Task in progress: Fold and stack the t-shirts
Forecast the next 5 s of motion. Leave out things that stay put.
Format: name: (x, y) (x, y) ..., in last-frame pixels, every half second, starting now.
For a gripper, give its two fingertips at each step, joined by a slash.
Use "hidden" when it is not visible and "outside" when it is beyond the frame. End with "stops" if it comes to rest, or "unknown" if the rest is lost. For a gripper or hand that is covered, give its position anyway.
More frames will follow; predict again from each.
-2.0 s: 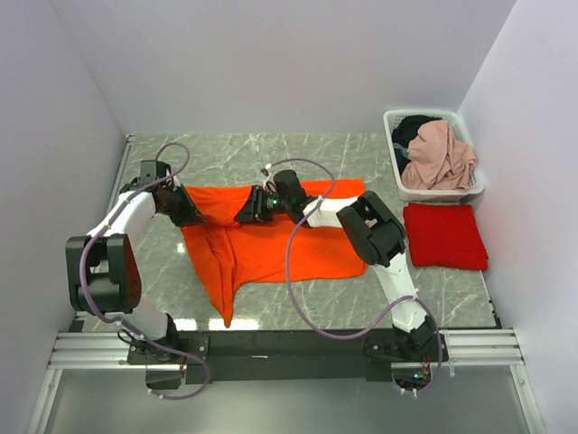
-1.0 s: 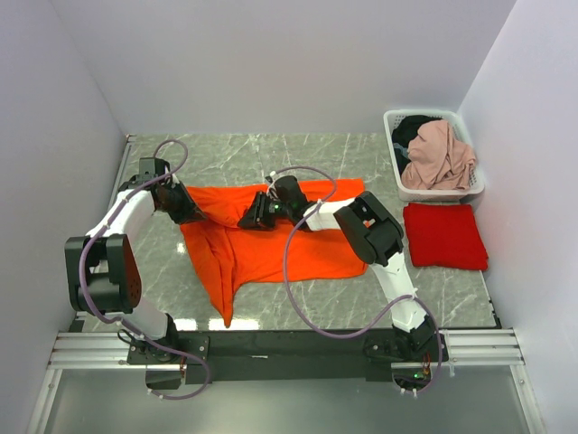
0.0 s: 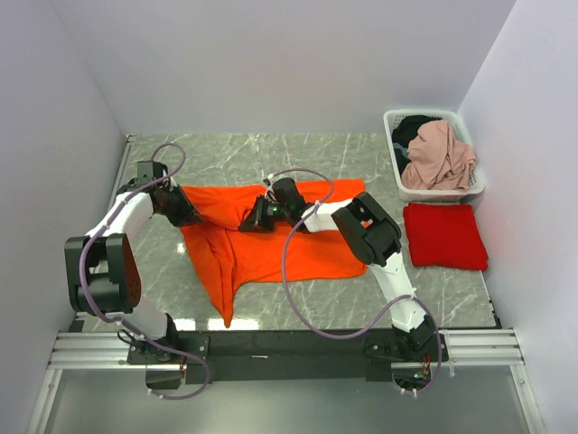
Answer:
orange t-shirt: (268, 237) (267, 237) (267, 237) (267, 237) (267, 237) (267, 235) (263, 228) stops
robot's left gripper: (204, 220)/(204, 220) (201, 230)/(201, 230) (201, 239)/(202, 238) (185, 249)/(198, 237) (176, 203)/(187, 191) (181, 199)/(186, 193) (174, 191)/(181, 182) (154, 190)/(172, 168) (176, 268)/(196, 248) (183, 273)/(200, 256) (187, 261)/(187, 261)
robot's right gripper: (239, 230)/(239, 230) (244, 227)/(244, 227) (245, 224)/(249, 225) (257, 222)/(263, 223) (324, 186)/(331, 188) (335, 191)/(340, 194) (337, 182)/(341, 186) (334, 178)/(342, 183) (347, 244)/(357, 247) (356, 249)/(365, 253) (361, 253)/(361, 253)

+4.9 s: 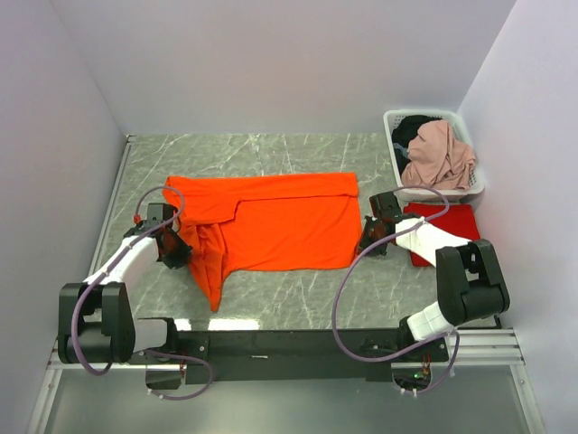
orange t-shirt: (259, 226) (258, 227) (266, 235) (266, 235) (266, 235) (266, 235) (258, 241) (256, 242) (256, 241) (256, 239) (257, 222)
robot's left gripper: (188, 262)/(189, 261) (167, 255)/(167, 255) (150, 266)/(157, 254) (178, 256)/(198, 240) (183, 256)/(204, 245) (186, 255)/(193, 251) (166, 269)/(166, 269) (143, 273)/(153, 255) (172, 211)/(183, 200) (184, 213)/(194, 204) (191, 187)/(204, 175)
robot's right gripper: (360, 253)/(360, 253) (381, 250)/(381, 250) (384, 252)/(391, 256) (341, 223)/(349, 225) (332, 228)/(339, 230) (331, 233)/(338, 235) (331, 234)/(338, 236) (332, 230)/(339, 232) (328, 194)/(334, 196) (331, 194)/(334, 196) (332, 174)/(335, 176)

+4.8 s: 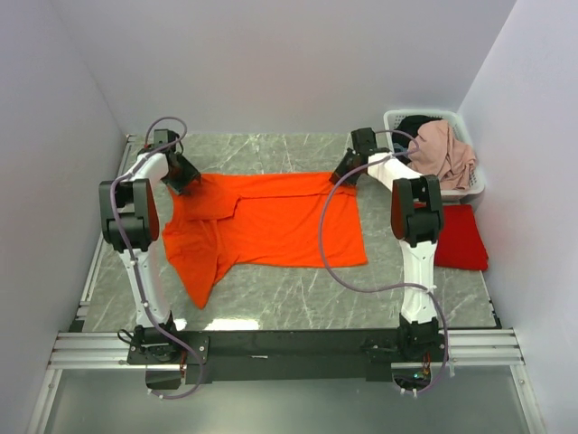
orange t-shirt: (255, 227) (260, 213) stops
robot's left gripper: (190, 194)/(200, 184) (189, 183)/(207, 165) (170, 219)/(190, 200) (227, 268)/(241, 267) (223, 261)/(234, 262) (218, 261)/(229, 263) (201, 260)/(226, 261) (210, 258)/(232, 256) (219, 264)/(237, 264) (219, 263)/(232, 264) (232, 270)/(232, 270)
robot's right gripper: (331, 181)/(334, 183) (338, 163)/(341, 166) (330, 189)/(336, 190) (316, 257)/(323, 257) (317, 252)/(323, 252) (320, 253)/(326, 253) stops

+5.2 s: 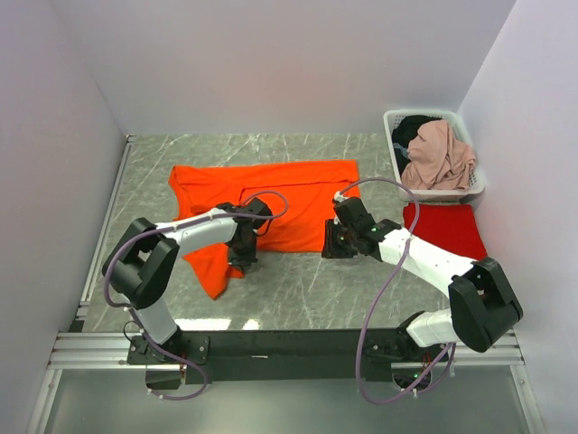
robot's left gripper: (244, 272)/(244, 272) (260, 275)/(272, 273) (196, 255)/(206, 247) (183, 258)/(192, 251) (186, 256)/(194, 250) (190, 255)/(192, 254) (186, 256)/(186, 256) (180, 260)/(180, 260) (179, 260)/(179, 260) (170, 259)/(170, 259) (172, 257)/(172, 257)
robot's right gripper: (323, 255)/(329, 255) (327, 256)/(334, 256) (362, 246)/(369, 248) (368, 251)/(374, 253) (368, 254)/(374, 257) (368, 257)/(374, 260) (366, 254)/(372, 257) (365, 247)/(372, 253) (367, 244)/(370, 247) (383, 246)/(383, 246) (385, 240)/(385, 240)

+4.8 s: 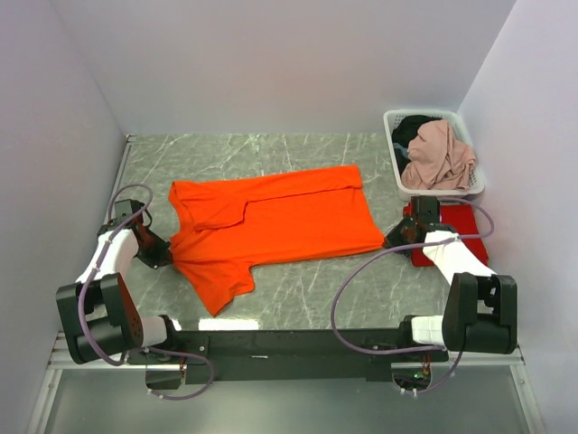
orange t-shirt: (264, 227) (262, 216) (262, 212) (262, 211) (262, 211) (262, 211) (264, 208) (266, 204) stops
robot's left gripper: (172, 261)/(172, 261) (171, 241)/(171, 241) (173, 232)/(173, 232) (171, 230)/(175, 225) (161, 232)/(180, 210) (202, 274)/(216, 263) (217, 254)/(217, 254) (219, 188)/(219, 188) (212, 185)/(212, 185) (209, 188)/(209, 188) (200, 194)/(213, 177)
robot's right gripper: (385, 245)/(385, 245) (383, 222)/(383, 222) (376, 204)/(376, 204) (368, 197)/(370, 199) (346, 198)/(354, 202) (311, 240)/(320, 241) (311, 242)/(319, 244) (315, 242)/(324, 243) (319, 240)/(327, 240) (309, 219)/(311, 219) (297, 221)/(299, 221)

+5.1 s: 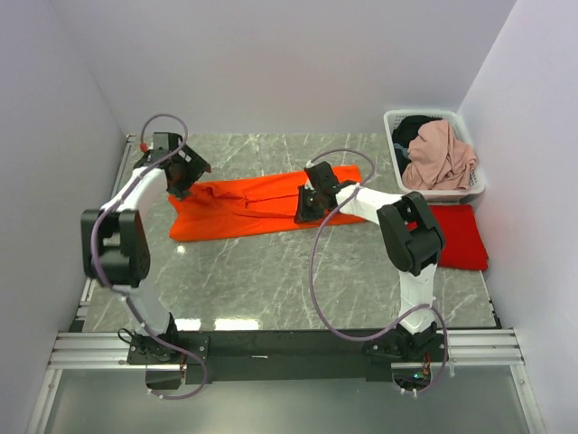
robot's left gripper: (192, 192)/(209, 171) (184, 218)/(208, 201) (195, 228)/(213, 217) (183, 239)/(193, 231) (180, 239)/(191, 230) (176, 240)/(186, 231) stops
robot's right gripper: (296, 220)/(297, 220) (292, 202)/(295, 203) (304, 198)/(312, 197) (296, 206)/(307, 201) (285, 218)/(294, 209) (280, 222)/(288, 214) (285, 217)/(285, 217) (283, 201)/(288, 195) (308, 186)/(317, 178) (322, 194)/(330, 192) (328, 211)/(335, 213)

